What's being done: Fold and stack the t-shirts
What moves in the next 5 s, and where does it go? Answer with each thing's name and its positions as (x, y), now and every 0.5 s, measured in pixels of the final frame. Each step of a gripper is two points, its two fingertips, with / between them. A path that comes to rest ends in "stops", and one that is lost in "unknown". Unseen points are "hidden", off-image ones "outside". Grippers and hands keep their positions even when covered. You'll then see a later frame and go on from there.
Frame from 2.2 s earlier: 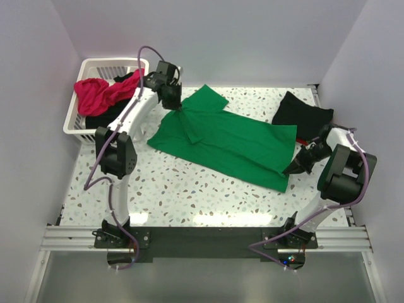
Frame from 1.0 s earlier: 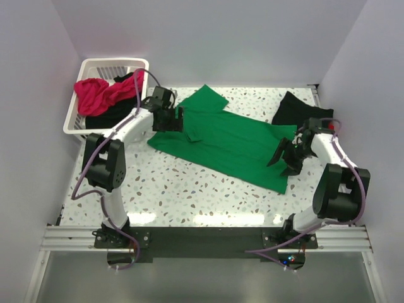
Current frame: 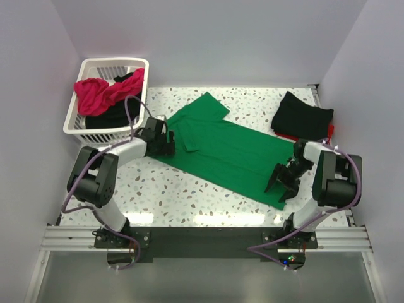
green t-shirt: (226, 151) (220, 158) stops
robot's left gripper: (157, 154)/(173, 153) (156, 167)/(173, 165) (175, 162)/(188, 162) (181, 162)/(186, 162) (189, 153)/(189, 153) (195, 153)/(195, 153) (196, 152)/(199, 153) (201, 149)/(205, 151) (210, 150)/(214, 152) (185, 134)/(198, 136) (168, 155)/(183, 155)
robot's right gripper: (266, 191)/(279, 201) (268, 192)/(282, 201) (270, 186)/(282, 194) (270, 185)/(282, 194) (270, 186)/(282, 194) (270, 187)/(282, 196) (269, 188)/(281, 196) (268, 188)/(280, 197) (267, 188)/(279, 197) (266, 173)/(278, 182) (261, 177)/(272, 186)

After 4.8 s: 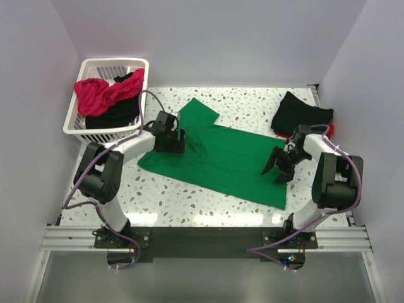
green t-shirt: (220, 158) (215, 163) (212, 174) (210, 179) stops
robot's left gripper: (169, 151)/(184, 151) (163, 165)/(179, 163) (158, 185)/(174, 180) (155, 191)/(171, 185) (161, 153)/(178, 149) (164, 147)/(181, 143) (166, 143)/(183, 140) (167, 137)/(185, 134) (172, 126)/(189, 125) (169, 124)/(181, 124) (167, 121)/(177, 121)
robot's right gripper: (262, 174)/(273, 182) (261, 181)/(272, 190) (263, 192)/(275, 200) (267, 183)/(281, 191) (283, 148)/(291, 152) (280, 146)/(287, 150) (280, 148)/(286, 152) (281, 150)/(284, 152) (282, 151)/(282, 151) (287, 153)/(287, 153) (289, 154)/(289, 154)

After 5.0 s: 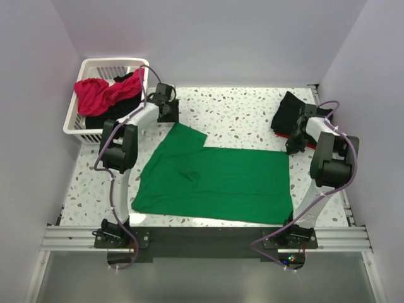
green t-shirt: (213, 178) (213, 178) (213, 178) (214, 176) (217, 167) (219, 162) (221, 167) (220, 173) stops
robot's left gripper: (168, 121)/(177, 121) (172, 121)/(179, 121) (177, 121)/(179, 121) (180, 120)/(180, 120) (183, 103)/(183, 103) (180, 111)/(180, 111) (170, 140)/(170, 140) (162, 155)/(162, 155) (160, 162)/(160, 162) (157, 174)/(166, 173) (180, 152)/(191, 152)
robot's right gripper: (289, 154)/(289, 154) (289, 154)/(289, 154) (289, 154)/(289, 154) (289, 152)/(289, 152) (290, 136)/(290, 136) (288, 132)/(288, 132) (288, 145)/(288, 145) (296, 155)/(296, 155) (295, 163)/(295, 163) (287, 163)/(300, 170) (261, 158)/(272, 162)

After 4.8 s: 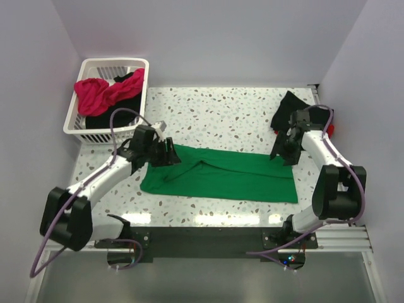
robot's left gripper: (170, 162)/(180, 161) (171, 157)/(183, 156) (160, 179)/(172, 176) (159, 180)/(171, 178) (165, 182)/(171, 181) (168, 181)/(168, 181) (168, 181)/(168, 181) (169, 185)/(169, 185) (163, 188)/(171, 187) (169, 167)/(178, 165) (175, 166)/(185, 165)
robot's right gripper: (271, 159)/(283, 164) (232, 143)/(242, 145) (185, 150)/(194, 149) (185, 157)/(188, 156) (187, 157)/(188, 157) (188, 155)/(189, 155) (192, 164)/(194, 164) (194, 168)/(197, 168) (195, 172)/(203, 168) (200, 169)/(209, 165) (231, 160)/(241, 159)

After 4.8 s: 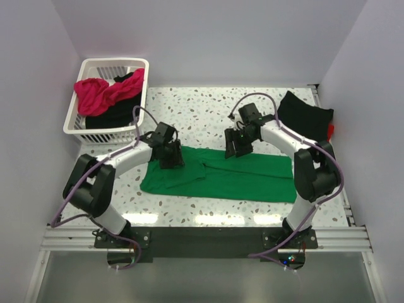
green t-shirt: (219, 174) (225, 169) (225, 163) (225, 160) (225, 160) (223, 161) (218, 159) (214, 154) stops
robot's left gripper: (174, 167)/(184, 165) (185, 150)/(195, 149) (188, 127)/(197, 127) (197, 120)/(206, 121) (198, 118)/(208, 117) (195, 129)/(205, 127) (200, 122)/(210, 121) (203, 115)/(213, 113) (199, 106)/(210, 105) (185, 175)/(198, 177) (179, 207)/(193, 207)
robot's right gripper: (225, 157)/(235, 156) (231, 163)/(241, 163) (231, 163)/(240, 164) (229, 165)/(239, 166) (238, 175)/(250, 175) (233, 186)/(245, 186) (215, 191)/(227, 192) (208, 183)/(220, 185) (225, 190)/(238, 191) (236, 205)/(246, 205) (237, 207)/(246, 207)

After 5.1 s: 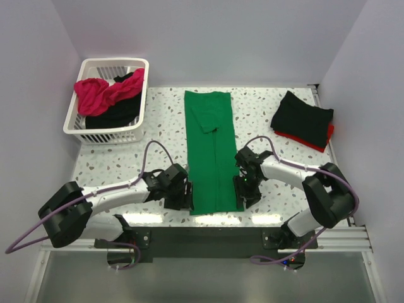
green t-shirt: (213, 153) (213, 153) (213, 153) (213, 153) (213, 153) (213, 154) (213, 155) (212, 158) (210, 157) (210, 150) (209, 144)
robot's left gripper: (180, 208)/(193, 209) (191, 212)/(194, 211) (193, 213)/(193, 213) (193, 213)/(194, 213) (193, 213)/(194, 213) (193, 214)/(193, 214) (191, 216)/(191, 216) (187, 220)/(187, 220) (188, 213)/(189, 213) (187, 191)/(187, 191) (186, 171)/(186, 171)
robot's right gripper: (237, 207)/(246, 207) (240, 208)/(246, 207) (244, 208)/(250, 207) (239, 206)/(244, 206) (240, 208)/(246, 208) (243, 210)/(243, 210) (243, 211)/(243, 211) (244, 210)/(244, 210) (242, 201)/(242, 201) (234, 186)/(234, 186) (230, 165)/(230, 165)

